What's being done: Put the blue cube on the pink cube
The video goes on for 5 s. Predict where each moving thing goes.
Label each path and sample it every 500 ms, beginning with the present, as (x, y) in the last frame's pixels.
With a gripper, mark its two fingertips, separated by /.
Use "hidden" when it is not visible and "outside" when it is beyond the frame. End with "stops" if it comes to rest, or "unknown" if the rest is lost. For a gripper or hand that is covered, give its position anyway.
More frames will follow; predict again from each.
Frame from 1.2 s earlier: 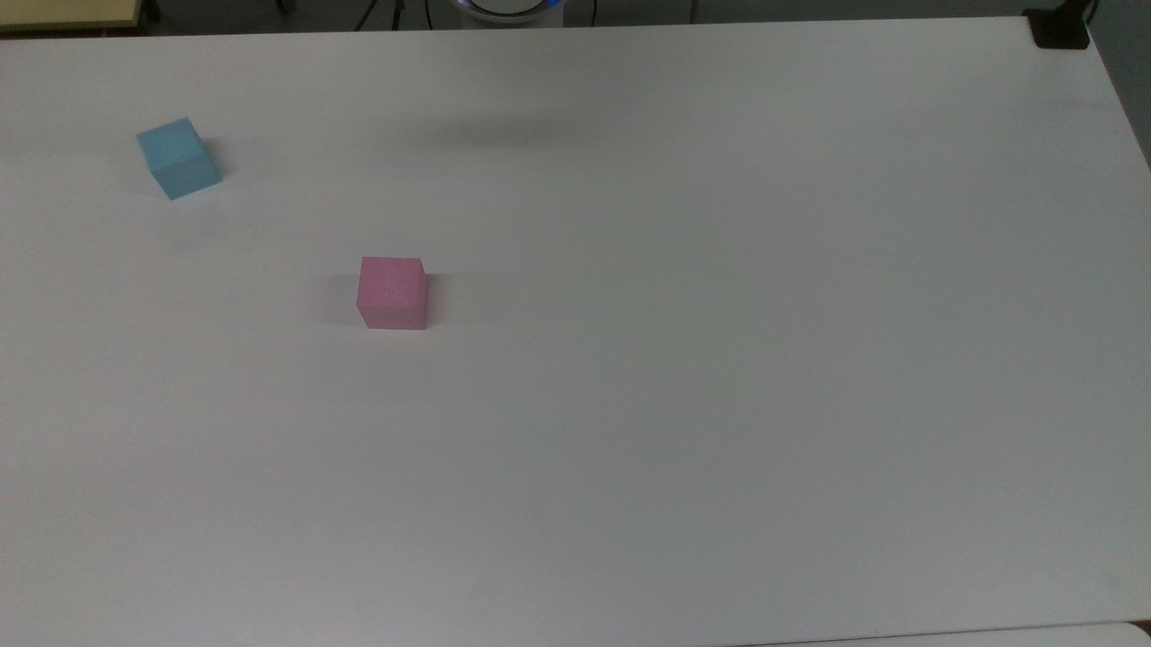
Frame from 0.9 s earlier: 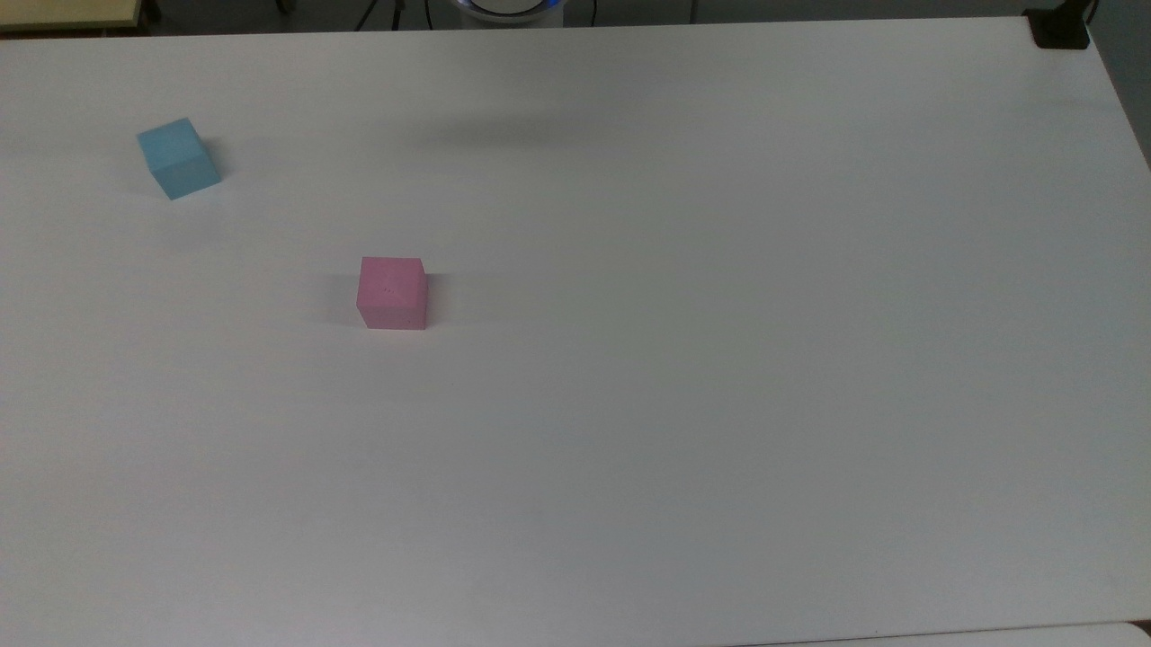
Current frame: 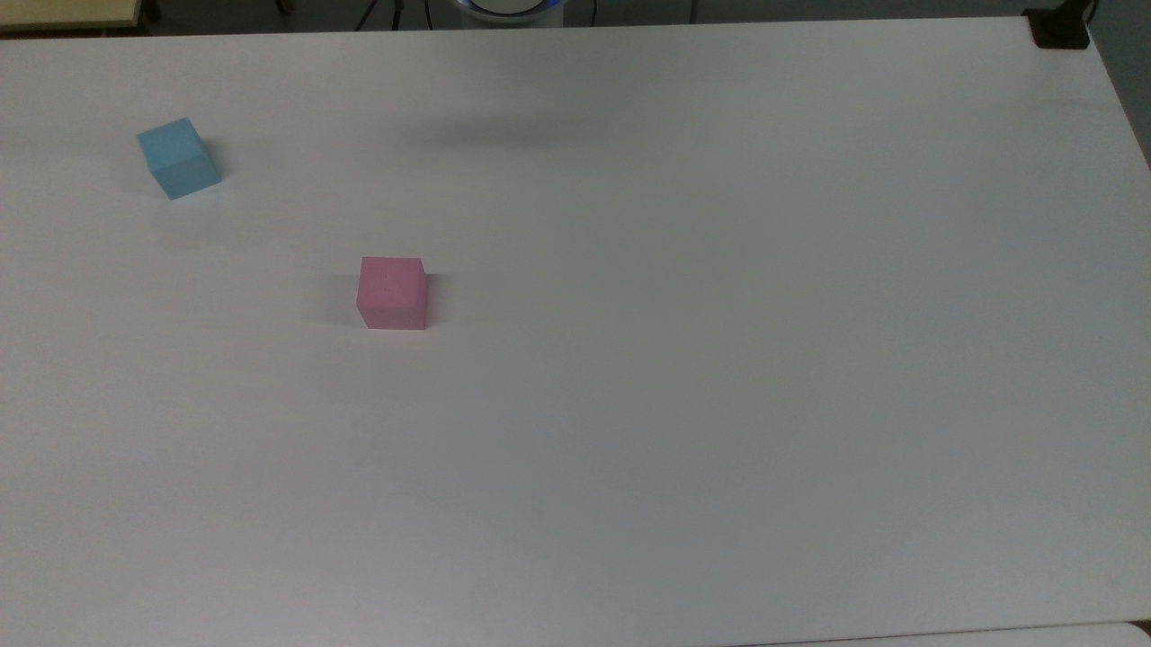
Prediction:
blue cube: (178, 158) (178, 158) (178, 158) (178, 158) (181, 157) (186, 155) (304, 192) (379, 228) (389, 247) (390, 258) (392, 268)
black robot gripper: outside outside (108, 95)/(205, 92) (120, 136)/(210, 122) (145, 163)/(212, 151) (154, 157)/(215, 154) (271, 189)/(336, 193) (344, 224)/(410, 230) (355, 242)/(420, 248) (350, 252)/(421, 258) (343, 262)/(424, 266)

